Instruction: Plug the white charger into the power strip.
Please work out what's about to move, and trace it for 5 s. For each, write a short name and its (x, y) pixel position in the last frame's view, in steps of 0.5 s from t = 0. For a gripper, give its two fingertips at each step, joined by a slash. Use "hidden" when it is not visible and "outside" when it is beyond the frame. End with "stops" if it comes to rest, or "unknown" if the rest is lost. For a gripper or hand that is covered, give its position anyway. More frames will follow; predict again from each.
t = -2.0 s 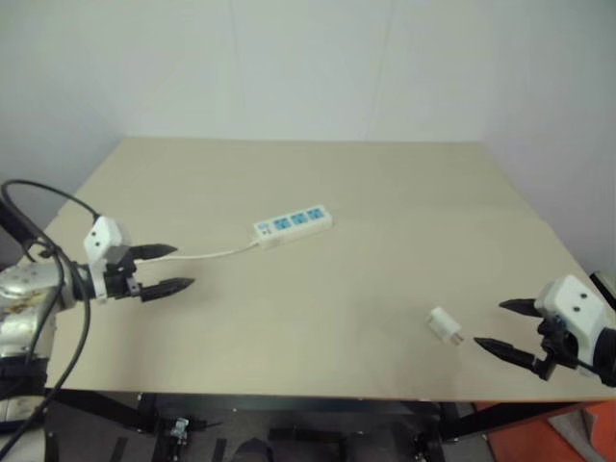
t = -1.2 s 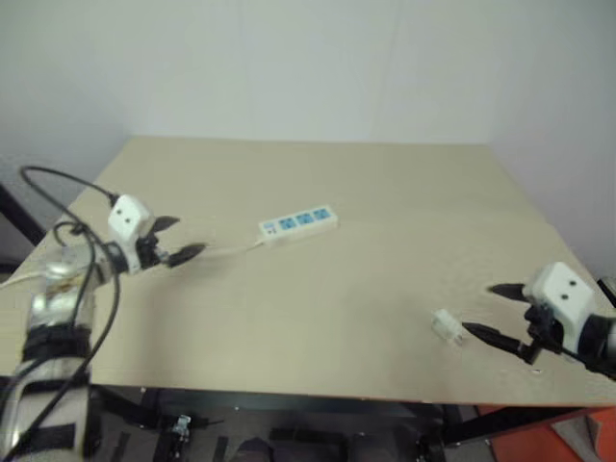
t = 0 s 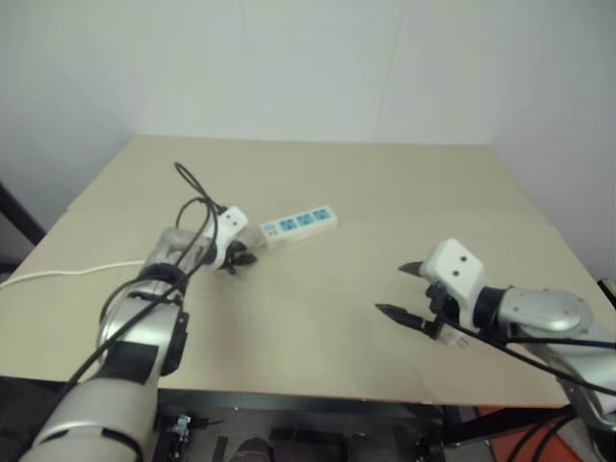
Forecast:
white power strip with blue sockets: (299, 226) (294, 228) (292, 260) (295, 263) (296, 263) (297, 262) (301, 262) (303, 260) (310, 268) (327, 314) (328, 317)
left gripper: (247, 247)/(258, 259) (251, 255)/(254, 259) (251, 295)/(254, 299) (241, 248)/(265, 281) (251, 253)/(275, 281) (257, 254)/(281, 279) (271, 257)/(292, 282) (276, 258)/(295, 280) (279, 265)/(297, 287) (295, 292)/(296, 327) (296, 295)/(296, 330)
right gripper: (398, 269)/(375, 305) (398, 272)/(374, 308) (393, 281)/(370, 315) (394, 284)/(371, 317) (394, 284)/(371, 318) (396, 281)/(372, 314) (399, 282)/(374, 315) (400, 283)/(374, 315) (405, 277)/(382, 310) (430, 297)/(418, 307) (443, 309)/(426, 322)

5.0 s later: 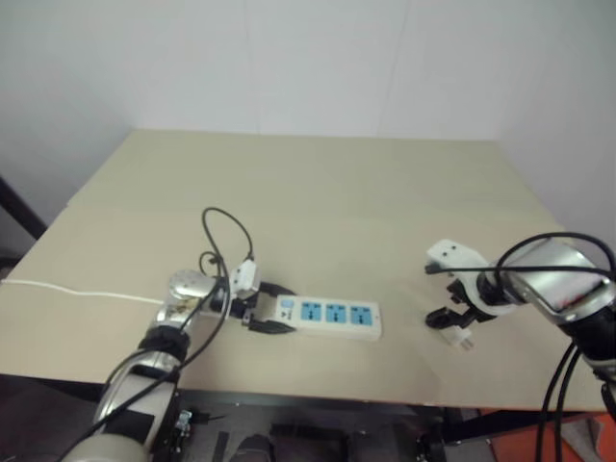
white charger: (453, 330) (453, 330) (459, 331) (402, 276) (349, 258) (323, 271) (306, 284) (305, 288) (306, 290) stops
right gripper: (443, 309)/(426, 322) (445, 313)/(428, 329) (449, 318)/(436, 330) (393, 268)/(383, 280) (340, 250)/(333, 258) (314, 262)/(308, 270) (298, 275)/(292, 284) (296, 279)/(291, 288) (297, 281)/(292, 290) (298, 283)/(293, 292) (299, 284)/(293, 295)

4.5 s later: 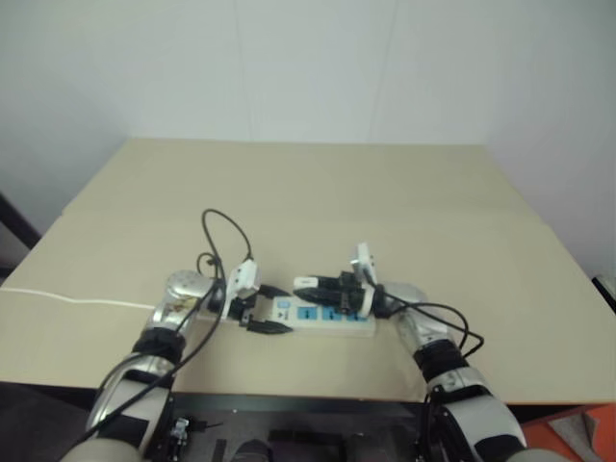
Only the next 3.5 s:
left gripper: (292, 295)/(294, 330) (291, 297)/(294, 331) (291, 298)/(294, 332) (291, 298)/(294, 332) (287, 299)/(291, 333) (284, 299)/(288, 340) (239, 301)/(236, 339) (231, 306)/(229, 343)
right gripper: (298, 283)/(293, 292) (299, 284)/(293, 295) (299, 285)/(293, 299) (303, 283)/(295, 301) (313, 276)/(307, 307) (331, 278)/(325, 308) (354, 273)/(349, 307) (390, 289)/(386, 327)

